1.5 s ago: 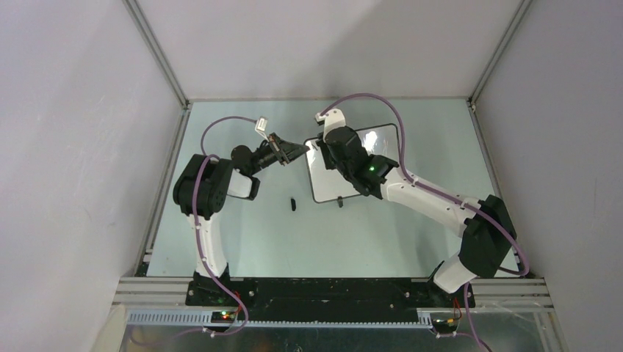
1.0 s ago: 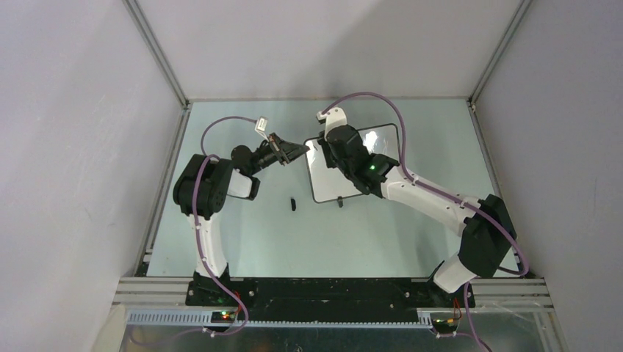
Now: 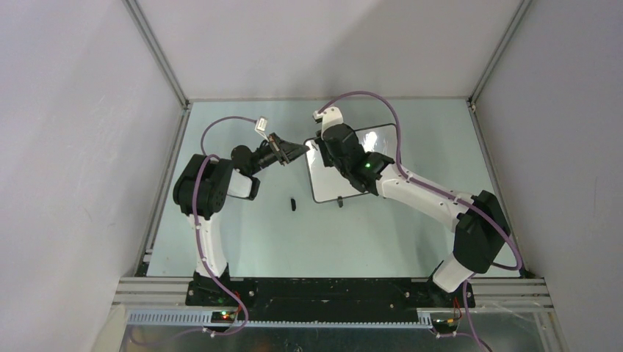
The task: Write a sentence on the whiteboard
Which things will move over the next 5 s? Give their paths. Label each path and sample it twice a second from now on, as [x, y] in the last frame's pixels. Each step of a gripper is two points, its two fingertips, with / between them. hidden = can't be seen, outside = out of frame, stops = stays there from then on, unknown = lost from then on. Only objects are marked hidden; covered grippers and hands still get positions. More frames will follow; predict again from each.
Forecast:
robot's right gripper: [325, 147]/[327, 146] [326, 149]/[328, 148] [324, 152]/[326, 151] [323, 155]/[325, 154] [324, 159]/[326, 158] [324, 159]/[326, 158] [324, 153]/[326, 152] [323, 151]/[325, 150] [323, 152]/[325, 151] stops

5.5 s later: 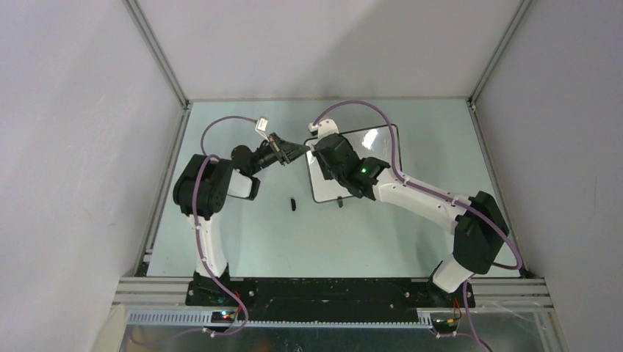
marker pen: [316, 154] [323, 149] [329, 158] [335, 168] [334, 172] [331, 171] [331, 164] [333, 161] [335, 162] [339, 160] [338, 157]
robot's right gripper: [326, 162]/[328, 161] [328, 156]/[330, 155] [336, 164]/[338, 163] [333, 167]/[335, 165] [332, 170]/[334, 169] [332, 165]/[334, 164] [325, 159]/[326, 159] [331, 159]/[333, 159] stops

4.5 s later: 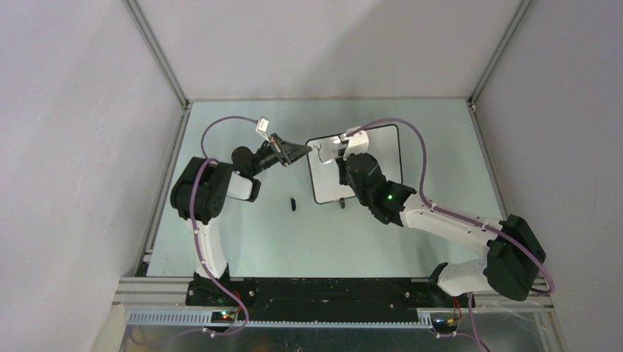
marker pen: [340, 159] [338, 157] [335, 154] [330, 151] [326, 149] [325, 147] [325, 146] [324, 147] [322, 149] stops

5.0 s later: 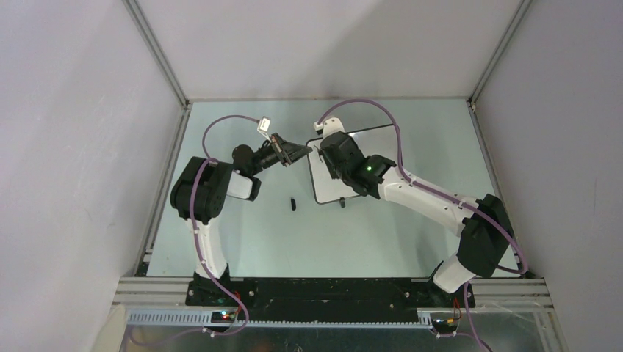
marker pen: [323, 153] [322, 148] [327, 144] stops

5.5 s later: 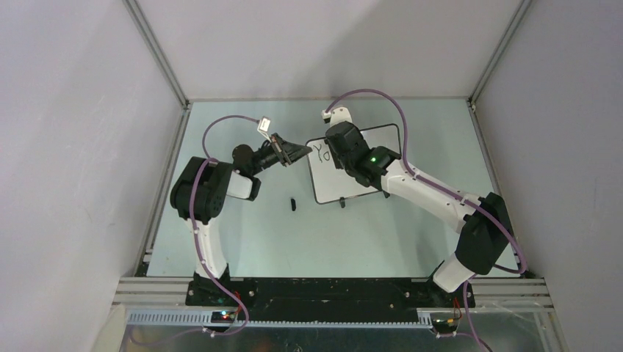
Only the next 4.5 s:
marker pen: [329, 142] [330, 143] [332, 145] [346, 140] [361, 134] stops
robot's right gripper: [341, 151]/[342, 151] [341, 152]/[342, 151] [344, 156]/[345, 156] [354, 156]/[355, 155] [363, 147]/[364, 147] stops

